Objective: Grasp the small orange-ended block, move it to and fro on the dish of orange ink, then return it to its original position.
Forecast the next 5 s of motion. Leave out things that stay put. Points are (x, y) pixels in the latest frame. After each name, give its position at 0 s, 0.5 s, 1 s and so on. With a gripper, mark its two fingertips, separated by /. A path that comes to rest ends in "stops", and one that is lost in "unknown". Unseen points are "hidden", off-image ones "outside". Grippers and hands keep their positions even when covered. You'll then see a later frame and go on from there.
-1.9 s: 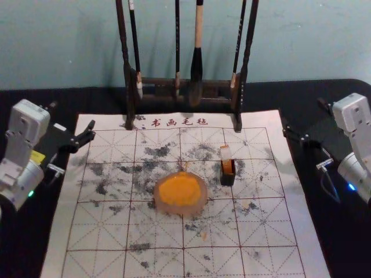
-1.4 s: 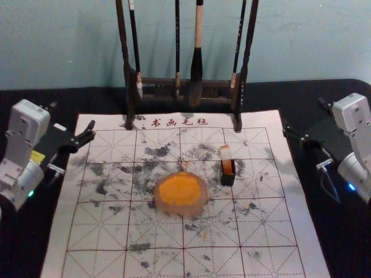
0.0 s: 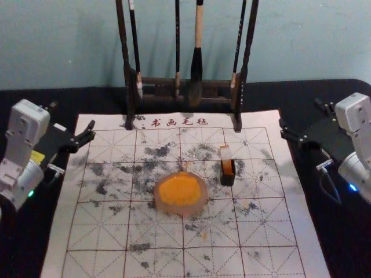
robot's right gripper: (282, 119)/(315, 100) (260, 142)/(284, 117) (244, 148)/(259, 127) (225, 149)/(237, 129) (212, 156)/(223, 135) (210, 160)/(221, 139) stops

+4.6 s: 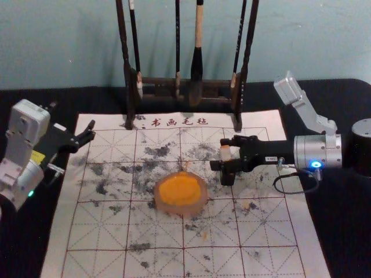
small orange-ended block: (227, 162) (227, 162) (227, 162) (227, 162) (226, 162) (225, 162) (226, 159) (227, 151) (226, 124) (201, 127) (186, 153)
robot's right gripper: (211, 163)/(221, 141) (211, 163)/(221, 141) (212, 163)/(222, 142) (213, 163)/(223, 142) (213, 160)/(221, 144) (217, 155)/(220, 149) (219, 153)/(220, 150) (221, 143)/(222, 140) (223, 109)/(226, 105) (192, 119)/(194, 116) (179, 145)/(182, 141)

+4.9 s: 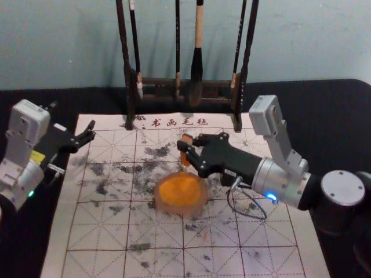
small orange-ended block: (186, 150) (183, 163) (182, 171) (183, 171) (184, 170) (183, 173) (181, 177) (176, 175) (172, 171) (181, 168) (177, 171)
robot's right gripper: (180, 140)/(183, 137) (177, 156)/(180, 153) (176, 161)/(179, 158) (176, 161)/(179, 158) (177, 160)/(180, 157) (183, 163)/(186, 159) (179, 169)/(182, 166) (167, 169)/(170, 166) (165, 160)/(168, 157) (179, 158)/(182, 155) (178, 171)/(181, 167)

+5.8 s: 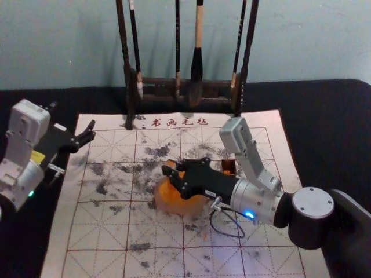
small orange-ended block: (171, 175) (173, 178) (175, 180) (177, 183) (178, 177) (179, 171) (181, 166) (197, 136) (223, 142) (236, 155) (235, 158)
robot's right gripper: (165, 165)/(168, 162) (176, 159)/(179, 156) (182, 169)/(185, 166) (170, 174)/(173, 170) (165, 164)/(168, 161) (174, 160)/(177, 157) (175, 154)/(178, 151) (192, 123)/(195, 120) (225, 134)/(229, 132) (233, 142)/(237, 140) (233, 145)/(237, 142)

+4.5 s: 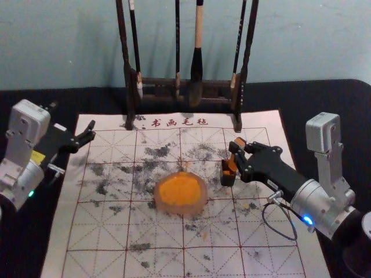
small orange-ended block: (236, 155) (235, 158) (234, 159) (233, 160) (233, 160) (232, 162) (230, 165) (230, 166) (231, 165) (232, 163) (233, 163)
robot's right gripper: (233, 142)/(237, 140) (233, 145)/(237, 142) (231, 146)/(235, 144) (230, 146)/(234, 144) (230, 146)/(234, 144) (229, 148)/(233, 146) (227, 154)/(231, 152) (227, 155)/(230, 153) (222, 156)/(233, 150) (215, 159)/(240, 146) (214, 141)/(244, 125)

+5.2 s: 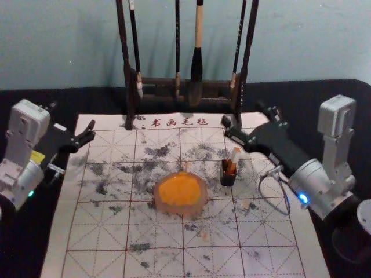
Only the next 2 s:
robot's right gripper: (226, 115)/(259, 100) (255, 132)/(289, 122) (253, 141)/(286, 131) stops

